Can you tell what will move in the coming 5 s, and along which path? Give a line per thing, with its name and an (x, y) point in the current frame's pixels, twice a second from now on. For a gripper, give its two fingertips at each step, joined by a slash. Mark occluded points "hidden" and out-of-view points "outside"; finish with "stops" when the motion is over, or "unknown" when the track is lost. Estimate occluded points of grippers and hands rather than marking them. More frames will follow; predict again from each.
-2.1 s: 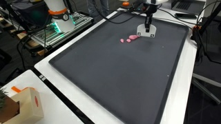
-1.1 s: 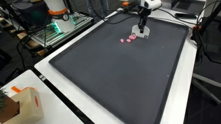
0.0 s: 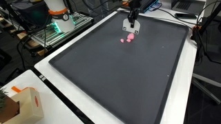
white dough scraper: (131, 27) (131, 17) (130, 8) (130, 2) (135, 2) (139, 6) (141, 12) (142, 18) (142, 21) (143, 22) (144, 23)
gripper: (132, 27)/(133, 27) (134, 17)/(134, 17) (131, 9)/(132, 9) (132, 0)/(132, 0) (137, 0)/(137, 0) (141, 6)/(141, 6) (143, 13)/(143, 13) (144, 20)/(144, 20) (143, 23)/(143, 23) (144, 24)/(144, 24) (145, 25)/(145, 25)

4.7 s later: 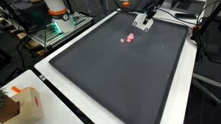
white dough scraper: (143, 23) (144, 24) (142, 29) (135, 32) (127, 32) (123, 32) (122, 31) (122, 30) (124, 29) (127, 28) (130, 27)
gripper: (145, 24)/(144, 24) (145, 26)/(145, 26) (143, 31)/(143, 30) (135, 34)/(135, 34) (127, 33)/(128, 33) (123, 33)/(123, 33) (121, 32)/(121, 31) (120, 31)/(121, 31) (121, 31)/(121, 31) (124, 30)/(124, 29) (129, 28)/(130, 28)

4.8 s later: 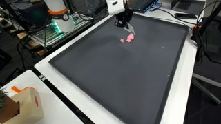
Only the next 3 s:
white dough scraper: (129, 28) (131, 26) (132, 25) (135, 24) (138, 22) (140, 21) (141, 19)
gripper: (127, 28)/(128, 28) (131, 28)/(132, 27) (132, 25)/(133, 25) (136, 26)/(136, 25) (139, 24)/(139, 24) (143, 21)/(143, 21) (143, 21)/(143, 21)

